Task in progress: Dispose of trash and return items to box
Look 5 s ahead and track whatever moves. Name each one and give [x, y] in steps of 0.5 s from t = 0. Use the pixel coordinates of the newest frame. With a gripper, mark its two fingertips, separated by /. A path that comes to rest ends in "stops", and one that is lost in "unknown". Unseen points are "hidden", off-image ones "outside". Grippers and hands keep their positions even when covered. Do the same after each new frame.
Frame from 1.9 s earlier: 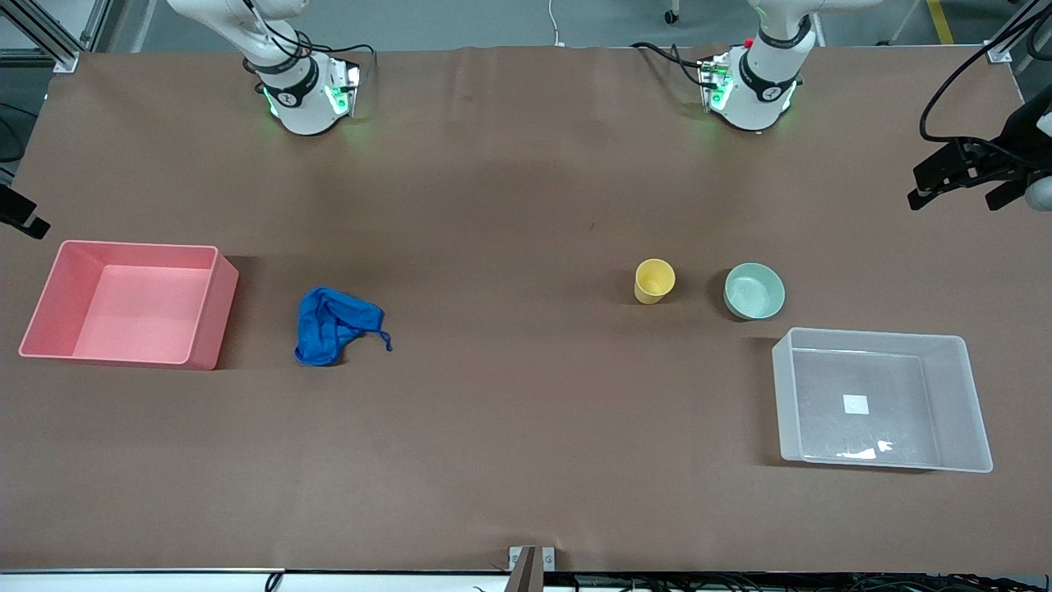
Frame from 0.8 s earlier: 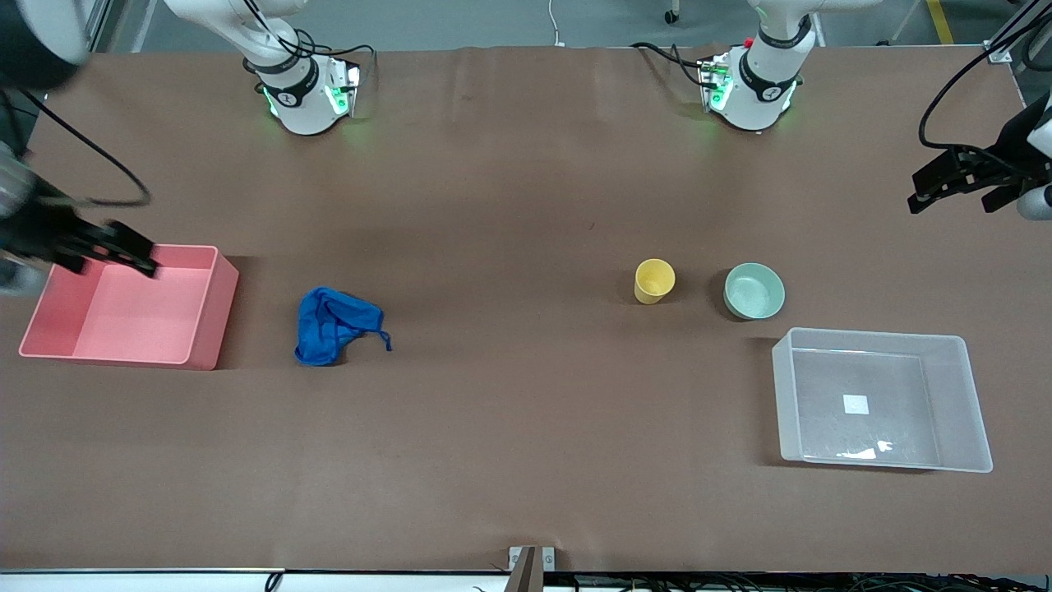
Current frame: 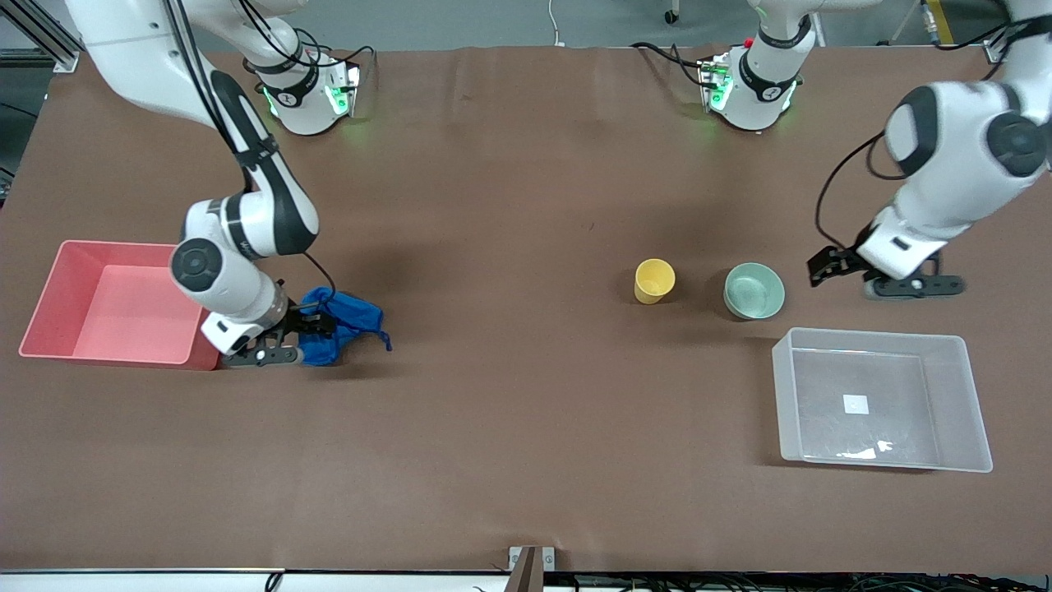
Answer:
blue cloth: [337, 326] [337, 326] [338, 324] [262, 315] [156, 304] [120, 310] [143, 318] [150, 320] stops
mint green bowl: [754, 291] [754, 291] [754, 291] [759, 291] [788, 288] [837, 347] [872, 388] [865, 396] [849, 398] [838, 400] [838, 400]
robot's left gripper: [815, 282]/[863, 281] [771, 291]/[812, 291] [758, 293]/[790, 293] [775, 297]/[779, 297] [810, 290]/[812, 290] [861, 347]/[863, 347] [898, 393]/[900, 393] [876, 403]/[877, 403] [860, 400]/[865, 400] [867, 410]/[904, 410] [876, 355]/[932, 358]
robot's right gripper: [283, 338]/[327, 335] [297, 329]/[338, 326] [311, 330]/[324, 329] [248, 317]/[252, 317] [124, 308]/[130, 307] [88, 315]/[93, 314] [112, 321]/[123, 319] [76, 332]/[126, 329] [25, 277]/[85, 284] [2, 214]/[67, 224] [3, 224]/[66, 235]

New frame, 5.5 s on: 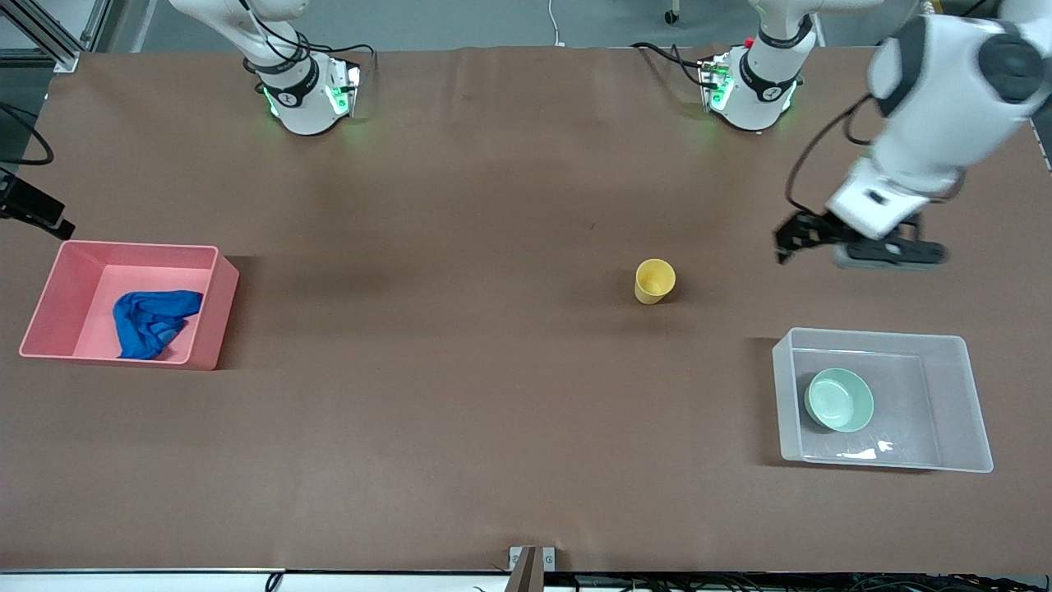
yellow cup: [654, 281] [654, 281] [654, 281] [665, 284] [697, 293] [730, 302] [804, 319] [879, 358] [879, 373] [865, 377] [853, 380]
robot's left gripper: [782, 260]/[837, 264] [687, 251]/[735, 257] [661, 280]/[705, 285] [655, 275]/[689, 278] [668, 281]/[671, 281] [708, 296]/[710, 295] [820, 322]/[822, 322] [902, 363]/[904, 363] [894, 380]/[896, 381] [868, 376]/[870, 376] [864, 381]/[868, 382]
robot's right gripper: outside/[68, 233] outside/[63, 229] outside/[60, 229] outside/[56, 229] outside/[51, 231] stops

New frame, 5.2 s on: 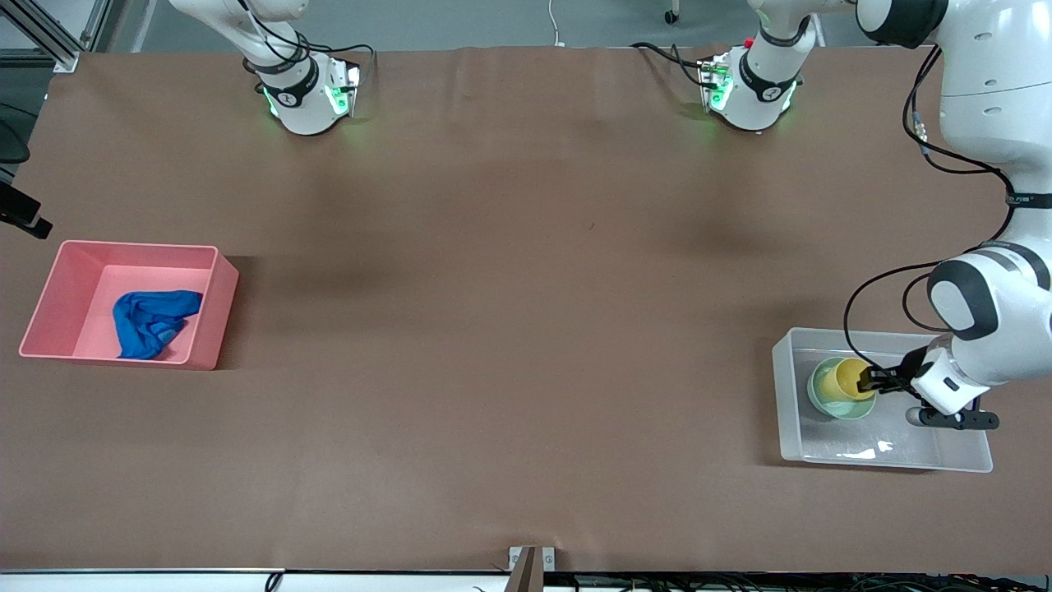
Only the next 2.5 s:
robot's left gripper: [861, 388]/[879, 389] [905, 387]/[960, 392] [907, 290]/[972, 293] [932, 221]/[1004, 223] [953, 199]/[1031, 200] [936, 191]/[1011, 193]

